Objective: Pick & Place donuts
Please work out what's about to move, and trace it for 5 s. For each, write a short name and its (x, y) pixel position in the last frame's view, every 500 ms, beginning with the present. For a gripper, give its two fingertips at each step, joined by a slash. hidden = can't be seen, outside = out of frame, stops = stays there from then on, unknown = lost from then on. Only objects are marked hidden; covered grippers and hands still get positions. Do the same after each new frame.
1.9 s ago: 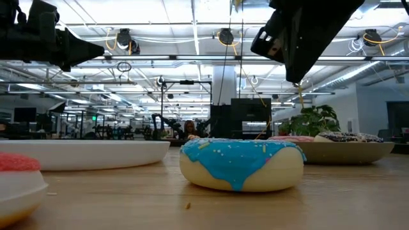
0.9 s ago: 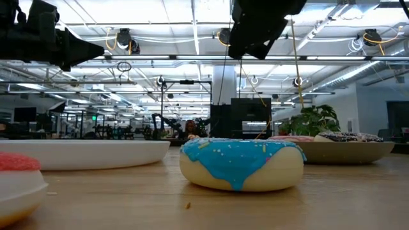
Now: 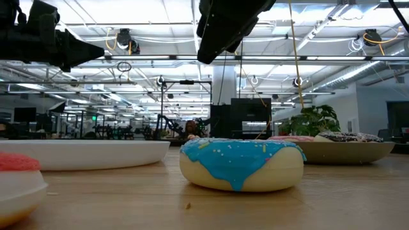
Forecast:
blue frosted donut: (242, 165) (242, 165) (242, 165) (242, 165) (242, 165) (240, 164) (237, 162) (254, 125) (299, 36) (311, 18) (299, 87)
robot's right gripper: (199, 59)/(199, 59) (203, 56)/(203, 56) (218, 108)/(218, 108) (225, 115)/(217, 120) (227, 143)/(211, 143) (217, 162)/(205, 158) (228, 188)/(220, 181) (230, 141)/(229, 141) (297, 2)/(297, 4) (312, 22)/(311, 23) (278, 108)/(278, 108)

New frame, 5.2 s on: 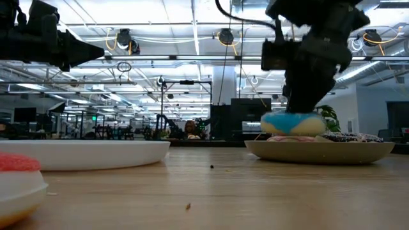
blue frosted donut: (293, 124) (294, 132) (294, 138) (293, 138) (291, 137) (283, 135) (280, 138) stops
robot's left gripper: (106, 52)/(106, 51) (106, 52)/(106, 51) (106, 52)/(106, 51) (106, 52)/(106, 51) (106, 52)/(106, 51) (106, 52)/(106, 51) (106, 53)/(106, 52) (106, 53)/(106, 52) (105, 54)/(106, 53) (104, 56)/(105, 54) (106, 62)/(106, 61)
robot's right gripper: (286, 134)/(286, 134) (282, 141)/(282, 141) (286, 146)/(285, 147) (288, 144)/(286, 149) (284, 136)/(283, 142) (272, 105)/(272, 114) (277, 73)/(274, 85) (318, 6)/(317, 6) (334, 28)/(334, 28) (345, 41)/(345, 41) (363, 17)/(363, 17)

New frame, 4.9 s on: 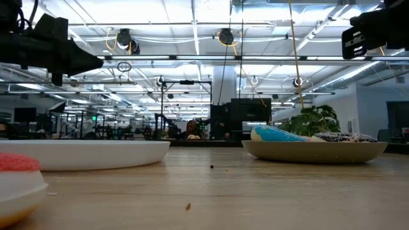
small red-topped donut: (11, 190) (11, 190) (11, 190) (11, 190) (11, 190) (11, 190) (11, 190) (11, 191) (11, 193) (10, 180) (10, 145)
robot's left gripper: (105, 64)/(106, 62) (102, 28)/(101, 25) (106, 15)/(106, 11) outside outside (88, 20)/outside (74, 94)/outside (61, 126)/outside (42, 165)/outside (40, 203)/outside outside
robot's right gripper: (363, 16)/(363, 16) (360, 7)/(360, 7) (339, 18)/(339, 18) (340, 12)/(340, 12) (339, 20)/(339, 20) (339, 17)/(339, 17) (339, 16)/(339, 16) (339, 20)/(339, 20) stops

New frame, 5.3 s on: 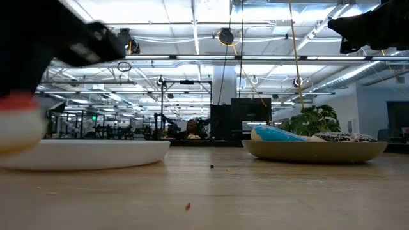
small red-topped donut: (10, 125) (100, 39) (121, 101) (132, 141) (130, 142) (132, 129) (129, 119) (125, 118) (131, 118) (134, 118) (136, 119)
robot's left gripper: (0, 131)/outside (106, 48)/(105, 46) (130, 126)/(129, 126) (126, 153)/(125, 154) (135, 139)/(132, 143) (140, 121)/(135, 125) (127, 118)/(121, 121) (130, 119)/(127, 119) (139, 117)/(132, 123) (138, 118)/(136, 119) (140, 117)/(135, 121)
robot's right gripper: (338, 22)/(338, 22) (338, 22)/(338, 22) (338, 25)/(338, 25) (338, 25)/(338, 25) (338, 24)/(338, 24) (338, 24)/(338, 24) (338, 24)/(338, 24) (338, 24)/(338, 24) (338, 24)/(338, 24) (337, 22)/(337, 22) (294, 28)/(294, 28)

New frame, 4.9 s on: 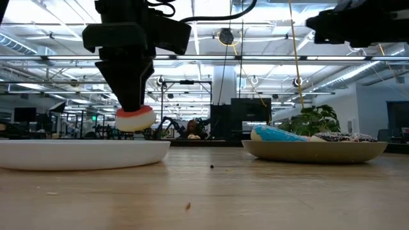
small red-topped donut: (135, 119) (139, 114) (145, 91) (145, 100) (144, 102) (143, 120) (142, 148) stops
robot's left gripper: (140, 117)/(135, 120) (142, 108)/(139, 113) (144, 96)/(145, 96) (144, 105)/(146, 104) (143, 106)/(146, 104) (144, 119)/(145, 121) (140, 121)/(140, 124) (120, 78)/(118, 72) (94, 64)/(88, 55) (86, 58)/(75, 46) (87, 58)/(76, 45)
robot's right gripper: (309, 21)/(309, 21) (239, 43)/(239, 43) (193, 62)/(193, 62) (162, 74)/(162, 74) (155, 86)/(155, 86) (146, 106)/(146, 106) (138, 122)/(138, 122) (209, 35)/(209, 35) (304, 3)/(304, 3) (339, 2)/(339, 2) outside

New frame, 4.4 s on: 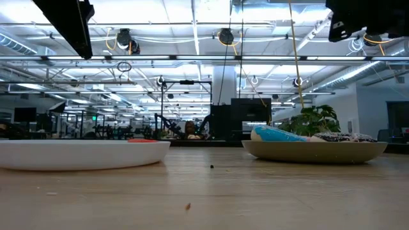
robot's left gripper: (89, 60)/(80, 49) (85, 58)/(74, 45) (93, 52)/(81, 33) outside outside outside outside outside outside (85, 10)/(83, 9) (98, 21)/(97, 20)

